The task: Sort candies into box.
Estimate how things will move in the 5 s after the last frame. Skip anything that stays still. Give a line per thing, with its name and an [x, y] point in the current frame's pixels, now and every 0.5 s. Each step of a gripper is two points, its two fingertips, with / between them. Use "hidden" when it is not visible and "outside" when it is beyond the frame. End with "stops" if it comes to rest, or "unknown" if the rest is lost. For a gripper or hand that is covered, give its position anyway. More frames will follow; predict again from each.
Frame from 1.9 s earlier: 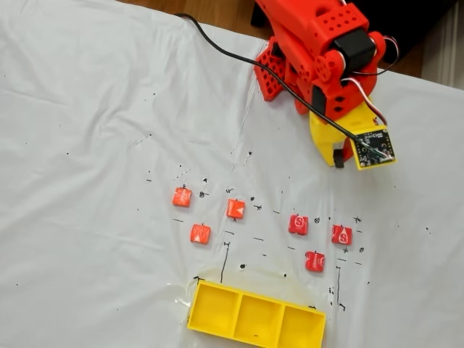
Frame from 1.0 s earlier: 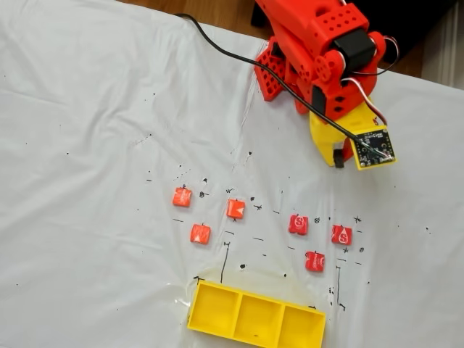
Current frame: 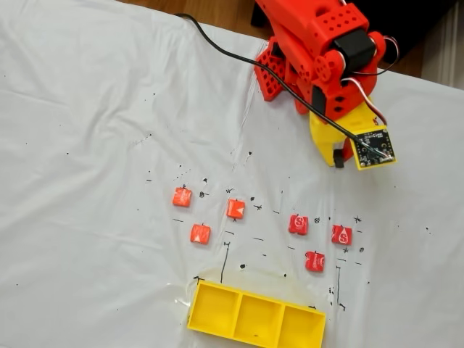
red and yellow gripper: [332, 165]/[339, 167] [335, 164]/[341, 166] [336, 163]/[341, 166] [334, 156]/[339, 159] [337, 169]/[340, 174] [341, 192]/[344, 199] [348, 211]/[354, 230] [346, 217]/[354, 258] [342, 221]/[346, 260] [341, 223]/[342, 260] [341, 225]/[342, 259]

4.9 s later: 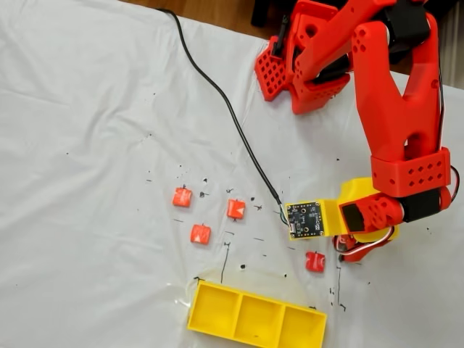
red wrapped candy: [341, 235] [341, 235] hidden hidden hidden hidden [291, 316] [291, 318] [289, 320] stops
red and yellow gripper: [341, 225]/[341, 260] [341, 225]/[343, 255] [342, 226]/[343, 246] [334, 220]/[336, 240] [304, 299]/[307, 321] [303, 304]/[306, 332] [301, 309]/[306, 344] [306, 298]/[312, 336] [316, 276]/[322, 317] [322, 258]/[329, 301] [317, 255]/[323, 297]

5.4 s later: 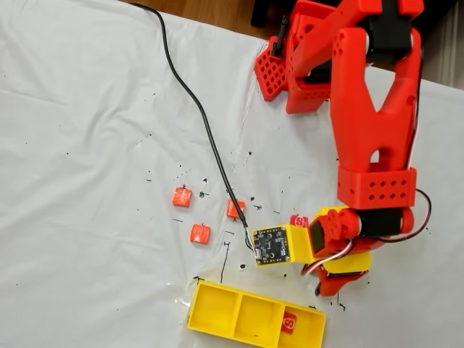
red and yellow gripper: [313, 253]/[318, 294] [311, 252]/[314, 292] [309, 250]/[310, 290] [312, 247]/[315, 283] [313, 251]/[317, 287] [313, 252]/[315, 287] [315, 248]/[316, 276] [318, 242]/[318, 261] [260, 303]/[259, 325] [255, 310]/[254, 331] [256, 311]/[256, 347]

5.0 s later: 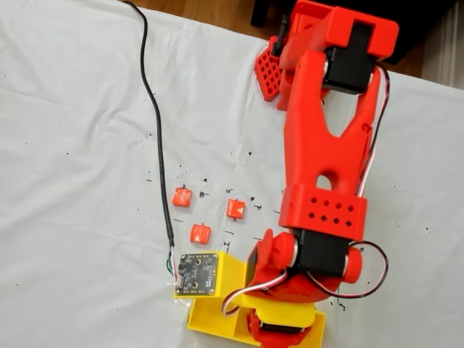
red and yellow gripper: [256, 311]/[256, 347] [280, 259]/[281, 288] [299, 217]/[301, 245] [298, 213]/[302, 255] [299, 214]/[303, 256] [298, 215]/[300, 247] [297, 211]/[298, 234] [276, 239]/[275, 259] [240, 273]/[238, 294] [210, 292]/[207, 313] [210, 297]/[207, 323]

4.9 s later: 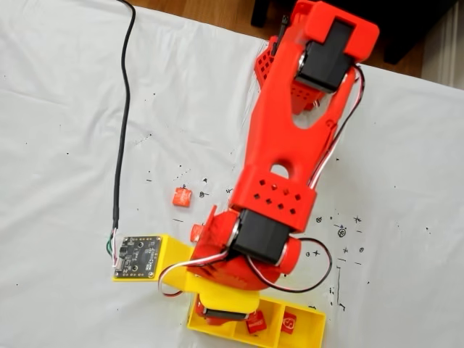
red and yellow gripper: [210, 297]/[207, 317] [210, 297]/[206, 347] [236, 218]/[233, 243] [235, 198]/[232, 221] [236, 194]/[232, 236] [237, 196]/[234, 236] [238, 196]/[236, 233] [237, 198]/[236, 235] [238, 197]/[237, 227] [240, 192]/[239, 211] [262, 242]/[261, 262]

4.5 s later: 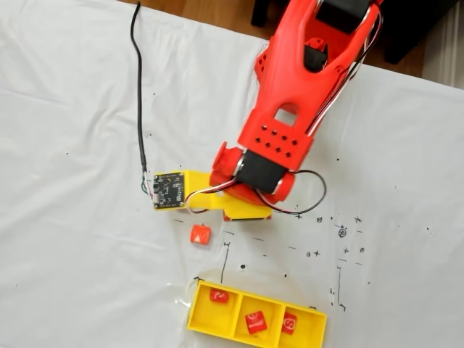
red and yellow gripper: [240, 192]/[239, 211] [262, 242]/[261, 262] [283, 291]/[284, 313] [294, 312]/[295, 337] [297, 314]/[300, 342] [300, 316]/[304, 347] [267, 281]/[268, 309] [234, 246]/[232, 270] [209, 224]/[202, 253] [200, 222]/[191, 263] [200, 223]/[192, 262]

